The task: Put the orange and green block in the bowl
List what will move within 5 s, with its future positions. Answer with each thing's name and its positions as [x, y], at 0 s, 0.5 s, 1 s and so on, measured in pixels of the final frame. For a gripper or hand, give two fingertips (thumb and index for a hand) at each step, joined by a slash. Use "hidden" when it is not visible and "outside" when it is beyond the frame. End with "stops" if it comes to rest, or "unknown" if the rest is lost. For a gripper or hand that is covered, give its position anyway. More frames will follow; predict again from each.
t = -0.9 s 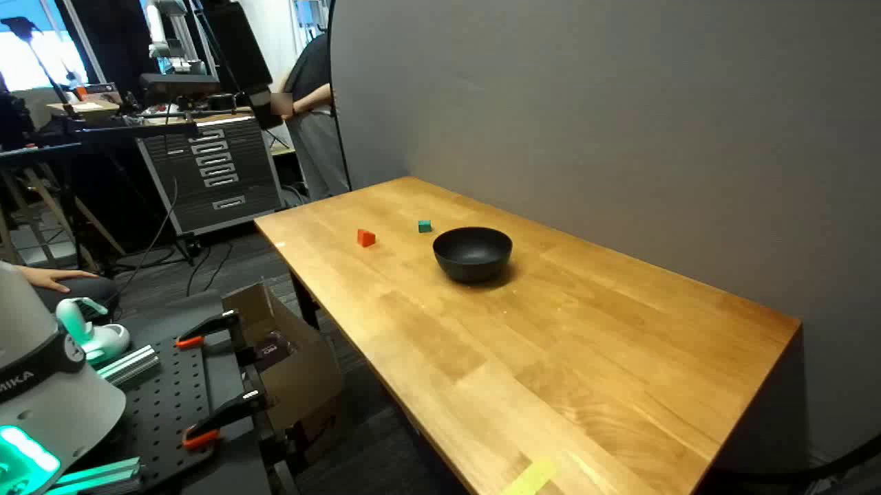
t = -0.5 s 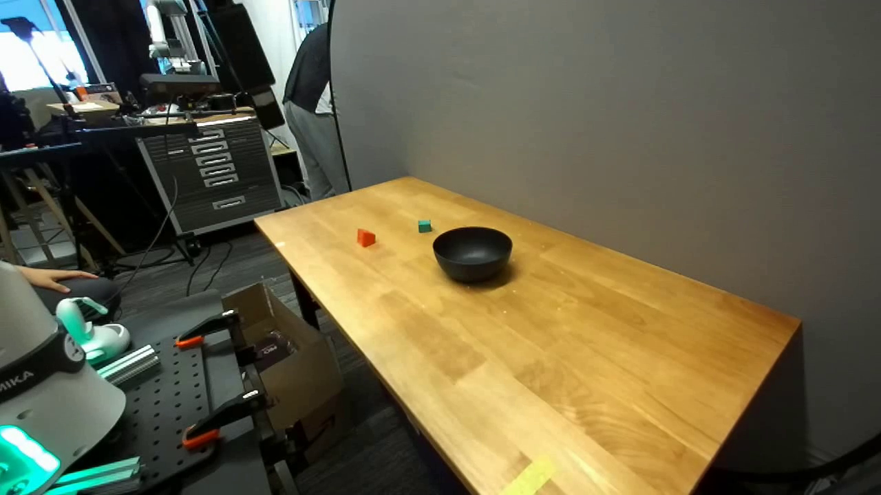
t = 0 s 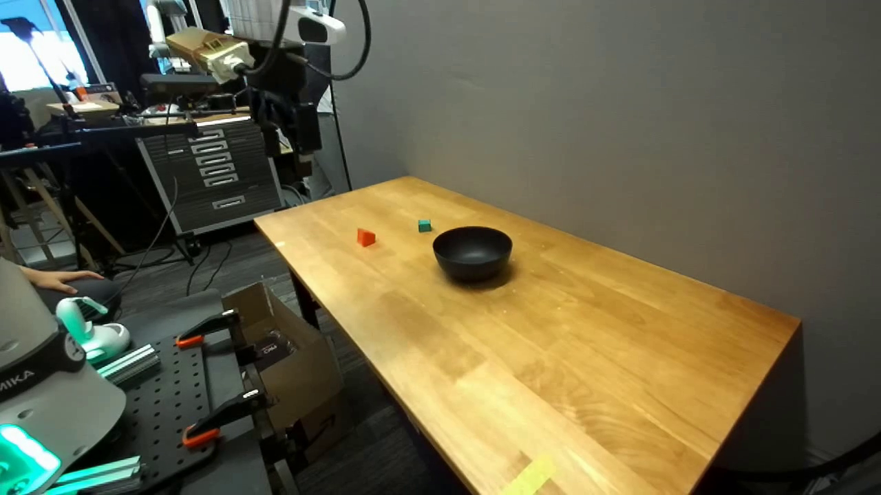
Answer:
orange block: [366, 238] [366, 238] [367, 238] [372, 235] [377, 232] [377, 231] [377, 231] [377, 231] [378, 231] [386, 235] [410, 240]
hand on the left: outside [19, 159]/[32, 170] [40, 161]/[54, 170] [45, 162]/[58, 170] [8, 140]/[19, 148] [8, 139]/[21, 147] [18, 140]/[32, 151] [29, 142]/[46, 157] [36, 149]/[54, 163] [23, 167]/[38, 177] [5, 170]/[15, 179]
gripper: [305, 176]/[276, 157] [326, 219]/[295, 207] [375, 238]/[346, 233] [391, 253]/[366, 248] [393, 245]/[370, 240] [391, 229]/[369, 223] [385, 231]/[365, 222] [381, 236]/[362, 225] [389, 236]/[371, 224] [390, 240]/[381, 233] [424, 243]/[415, 239]

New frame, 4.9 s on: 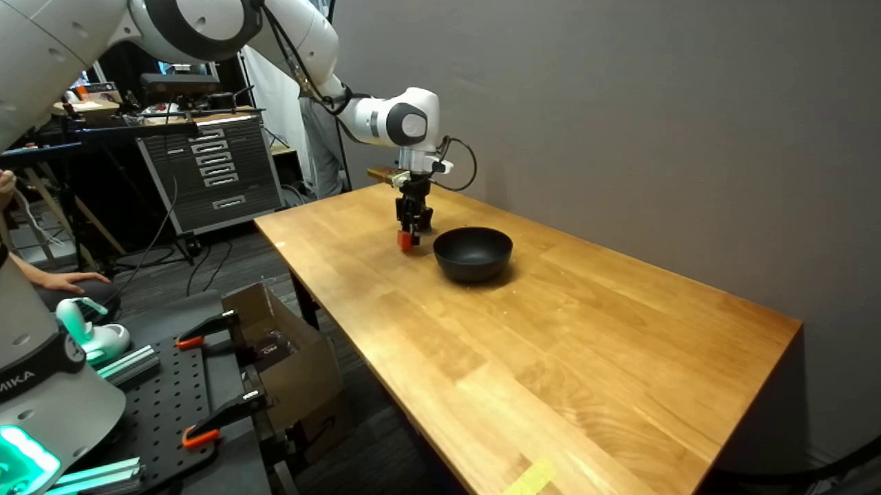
orange block: [406, 241] [432, 237] [459, 233] [481, 242] [500, 260] stops
green block: [424, 226] [424, 226] [424, 226] [424, 226] [424, 226] [424, 226] [424, 226] [424, 226] [425, 226] [429, 226] [450, 210]
black bowl: [472, 254] [480, 256] [487, 258] stops
hand on the left: [4, 170]/[14, 179] [8, 170]/[19, 178] [12, 169]/[25, 176] [22, 156]/[38, 164] [36, 135]/[55, 144] [51, 129]/[73, 139] [70, 129]/[88, 142] [83, 136]/[99, 144] [83, 136]/[99, 144] outside outside
gripper: [416, 244]/[407, 239] [456, 222]/[446, 222] [473, 209]/[463, 212] [475, 211]/[455, 215] [435, 219]/[413, 213] [418, 227]/[392, 220] [423, 228]/[393, 223] [442, 225]/[411, 227] [442, 226]/[415, 228] [437, 228]/[424, 228] [460, 214]/[447, 215]

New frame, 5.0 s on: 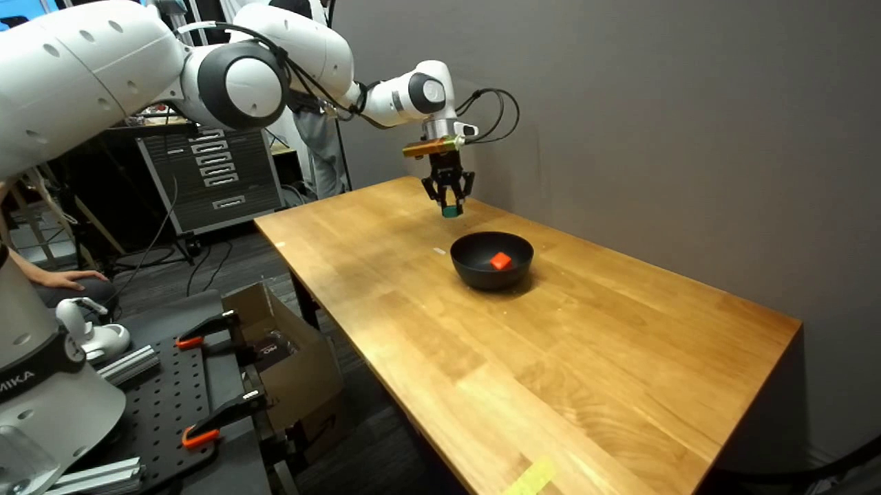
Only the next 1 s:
green block: [450, 210] [486, 203] [488, 247]
gripper: [460, 214]/[447, 215] [498, 204]/[486, 206] [499, 232]/[487, 232]

